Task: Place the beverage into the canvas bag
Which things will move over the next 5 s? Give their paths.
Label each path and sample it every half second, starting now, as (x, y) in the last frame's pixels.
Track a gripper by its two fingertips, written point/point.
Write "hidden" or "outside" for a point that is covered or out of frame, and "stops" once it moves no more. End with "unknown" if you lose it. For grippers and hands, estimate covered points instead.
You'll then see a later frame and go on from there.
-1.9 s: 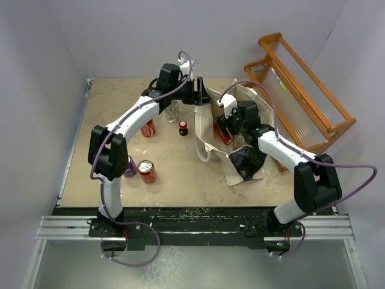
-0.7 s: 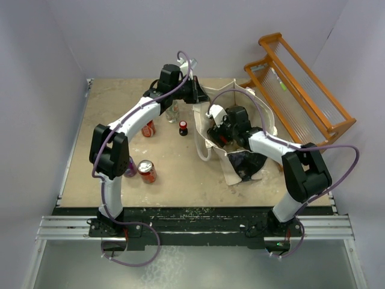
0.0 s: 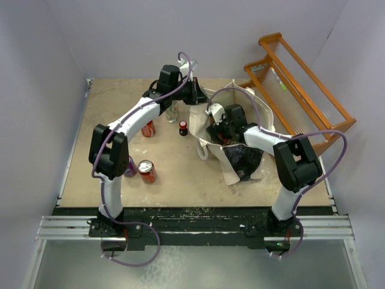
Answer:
red cola can: (224, 135) (224, 132) (224, 131) (224, 128) (230, 121) (226, 110) (231, 91) (231, 85) (219, 87) (215, 87) (212, 86)
robot's left gripper: (209, 100)/(209, 100) (206, 100)/(206, 100) (206, 100)/(206, 100) (208, 99)/(208, 99) (208, 98)/(208, 98) (206, 96)/(215, 97) (205, 82)/(215, 84) (208, 71)/(215, 73) (210, 75)/(214, 75) (211, 82)/(215, 79) (212, 82)/(215, 81)
robot's right gripper: (215, 139)/(228, 125) (215, 139)/(227, 127) (216, 137)/(226, 128) (215, 131)/(225, 122) (219, 123)/(230, 114) (216, 111)/(227, 102) (223, 97)/(236, 87) (223, 90)/(237, 77) (211, 95)/(223, 80) (207, 95)/(218, 80) (206, 95)/(218, 80)

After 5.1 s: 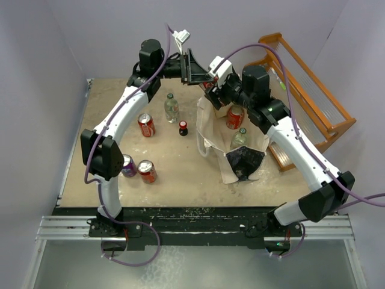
red cola can: (212, 85) (206, 77) (194, 72) (192, 70) (190, 69) (194, 76) (208, 93) (223, 100) (228, 111) (225, 116) (222, 117)
robot's left gripper: (211, 81)/(214, 79) (204, 72)/(206, 69) (189, 68)/(190, 62) (185, 63)/(185, 57) (185, 65)/(185, 58) (187, 71)/(188, 63) (188, 73)/(191, 66) (193, 78)/(200, 75) (204, 95)/(212, 95) (206, 95)/(210, 96) (208, 95)/(208, 95)
robot's right gripper: (205, 94)/(217, 79) (203, 87)/(221, 70) (197, 88)/(214, 71) (190, 85)/(206, 68) (190, 83)/(203, 70) (194, 88)/(206, 76) (206, 96)/(218, 83) (221, 102)/(236, 91) (225, 110)/(238, 100) (221, 119)/(232, 108) (217, 119)/(227, 109)

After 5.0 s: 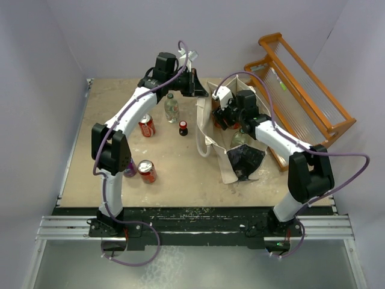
robot's left gripper: (208, 94)/(208, 94) (209, 94)/(209, 94) (209, 94)/(209, 94) (209, 93)/(209, 93) (209, 93)/(209, 93) (209, 93)/(209, 93) (208, 88)/(211, 89) (169, 73)/(181, 77) (137, 107)/(155, 111) (139, 121)/(154, 125) (143, 123)/(154, 126)
robot's right gripper: (217, 120)/(227, 109) (218, 124)/(228, 114) (219, 125)/(228, 115) (218, 124)/(227, 114) (218, 127)/(228, 114) (220, 120)/(232, 106) (225, 108)/(238, 93) (226, 95)/(242, 81) (222, 93)/(238, 79) (220, 94)/(237, 81) (215, 104)/(230, 90)

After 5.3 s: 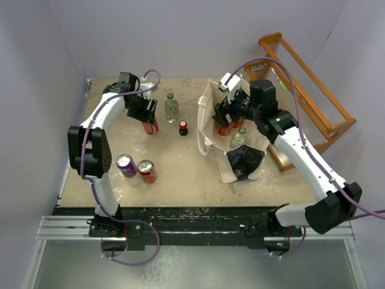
red cola can: (149, 123) (150, 113) (154, 114) (171, 141) (182, 157) (182, 157) (182, 157) (182, 157) (182, 157) (182, 157) (179, 151)
robot's left gripper: (144, 119)/(154, 123) (144, 109)/(155, 114) (147, 111)/(158, 118) (178, 146)/(183, 158) (180, 151)/(184, 163) (182, 140)/(188, 157) (140, 113)/(155, 124) (120, 117)/(138, 120) stops
robot's right gripper: (212, 116)/(224, 101) (200, 128)/(209, 109) (200, 136)/(210, 121) (206, 134)/(218, 119) (208, 135)/(220, 120) (208, 131)/(220, 117) (190, 123)/(201, 104) (181, 149)/(184, 129) (184, 160)/(184, 141) (183, 162)/(183, 146) (181, 162)/(180, 149)

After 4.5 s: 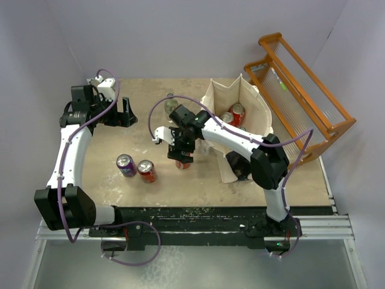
red cola can: (182, 157) (179, 152) (171, 136) (176, 111) (210, 126) (230, 136) (230, 140) (231, 144) (227, 141) (223, 138) (223, 137)
robot's left gripper: (119, 117)/(137, 119) (121, 117)/(138, 119) (122, 114)/(139, 117) (148, 100)/(163, 106) (188, 106)/(198, 112) (202, 114)/(209, 118) (210, 120)/(212, 122) (211, 122)/(211, 122) (213, 122)/(213, 122) (209, 119)/(209, 119) (207, 123)/(207, 123)
robot's right gripper: (183, 162)/(183, 145) (181, 162)/(180, 149) (178, 156)/(178, 142) (180, 112)/(185, 93) (229, 110)/(241, 95) (228, 148)/(236, 133) (234, 167)/(240, 152) (233, 151)/(242, 138) (226, 142)/(235, 130) stops

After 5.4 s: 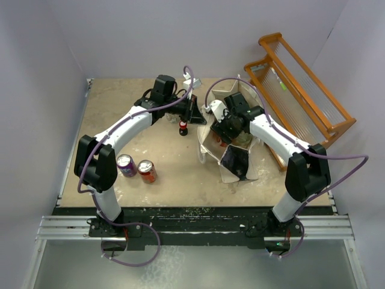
robot's left gripper: (207, 123)/(207, 123) (206, 122)/(206, 122) (206, 121)/(206, 121) (206, 120)/(206, 120) (207, 120)/(207, 120) (208, 118)/(208, 118) (208, 113)/(212, 116) (178, 93)/(189, 98) (140, 90)/(156, 95) (124, 102)/(142, 105) (122, 104)/(141, 107)
robot's right gripper: (224, 140)/(233, 129) (222, 139)/(230, 128) (221, 139)/(229, 128) (221, 140)/(230, 128) (221, 140)/(232, 125) (223, 130)/(235, 114) (220, 106)/(235, 89) (192, 105)/(205, 86) (171, 116)/(179, 96) (162, 125)/(168, 106) (154, 105)/(167, 89)

